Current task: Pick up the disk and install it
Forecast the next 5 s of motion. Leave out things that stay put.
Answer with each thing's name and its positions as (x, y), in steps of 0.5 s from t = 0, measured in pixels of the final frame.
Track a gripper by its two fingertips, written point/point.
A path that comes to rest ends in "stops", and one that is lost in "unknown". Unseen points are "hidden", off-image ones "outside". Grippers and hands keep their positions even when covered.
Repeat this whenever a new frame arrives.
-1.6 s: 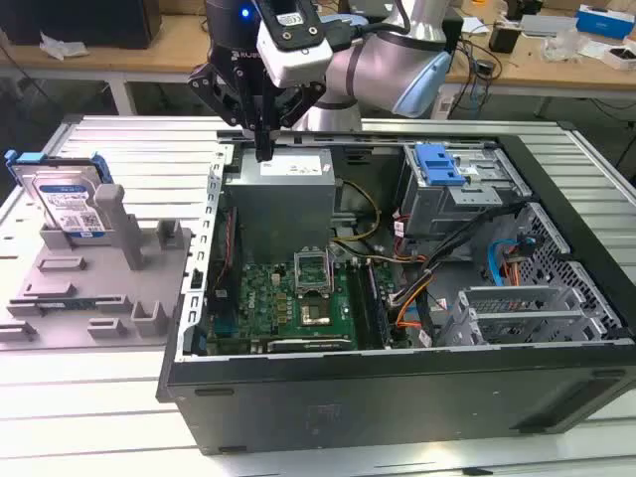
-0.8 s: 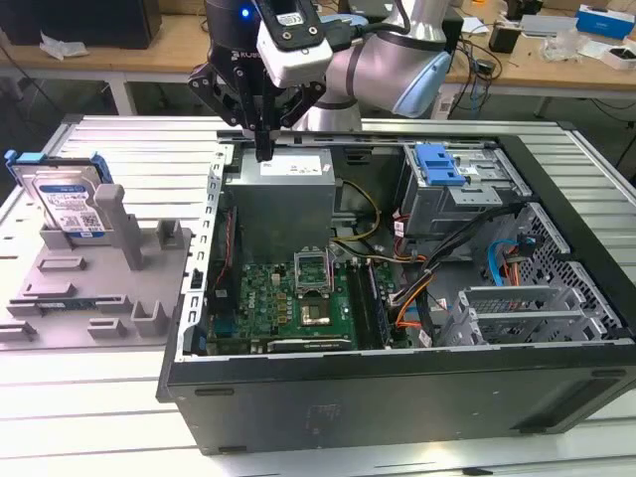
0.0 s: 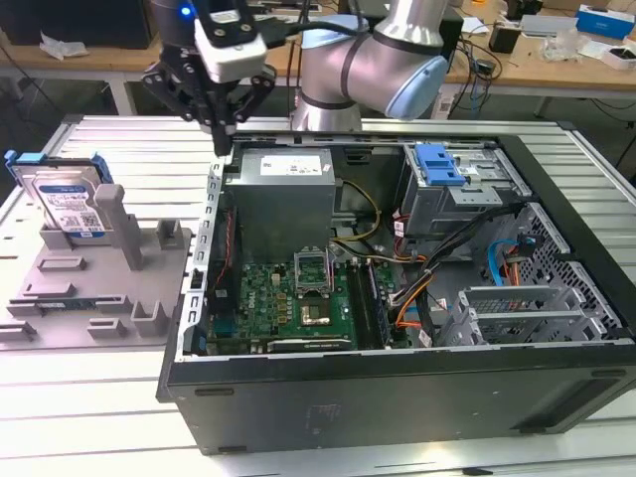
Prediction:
gripper: (223, 151)/(223, 151) (185, 147)/(185, 147) (154, 144)/(154, 144) (130, 141)/(130, 141) (103, 137)/(102, 137) (82, 134)/(82, 134) stops

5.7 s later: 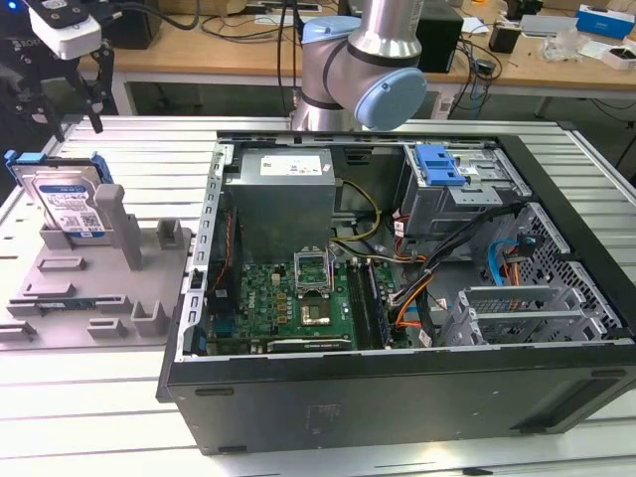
gripper: (92, 131)/(64, 137) (94, 129)/(60, 138) (92, 129)/(60, 139) (90, 129)/(60, 141) (88, 130)/(58, 143) (86, 131)/(59, 145) (84, 131)/(60, 147) (84, 132)/(62, 148) (87, 132)/(69, 149) stops

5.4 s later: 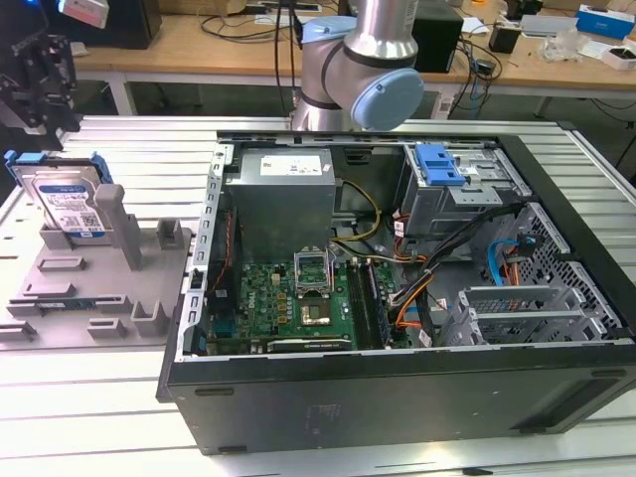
gripper: (69, 132)/(53, 149) (52, 133)/(35, 150) (41, 135)/(24, 153) (40, 138)/(26, 155) (36, 140)/(23, 157) stops

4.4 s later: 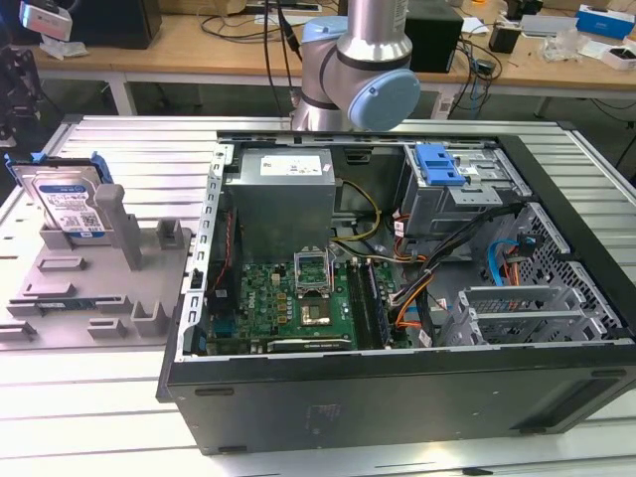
gripper: (37, 143)/(23, 161) (37, 143)/(23, 161) (37, 144)/(23, 162) (38, 146)/(23, 164) (38, 148)/(23, 166) (38, 150)/(23, 168) (39, 152)/(24, 169) (39, 152)/(24, 170) (39, 154)/(24, 171) (40, 157)/(26, 174) (42, 160)/(27, 177)

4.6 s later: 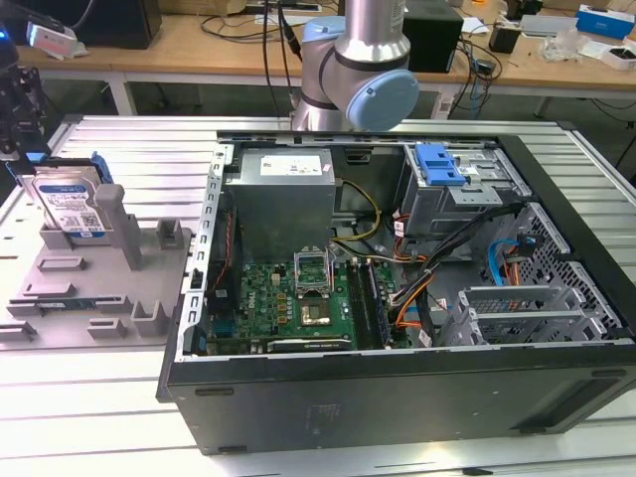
gripper: (41, 157)/(26, 174) (42, 160)/(28, 177) (43, 162)/(29, 179) (44, 164)/(30, 181) (45, 165)/(31, 182) (46, 167)/(31, 184) (46, 168)/(32, 185) stops

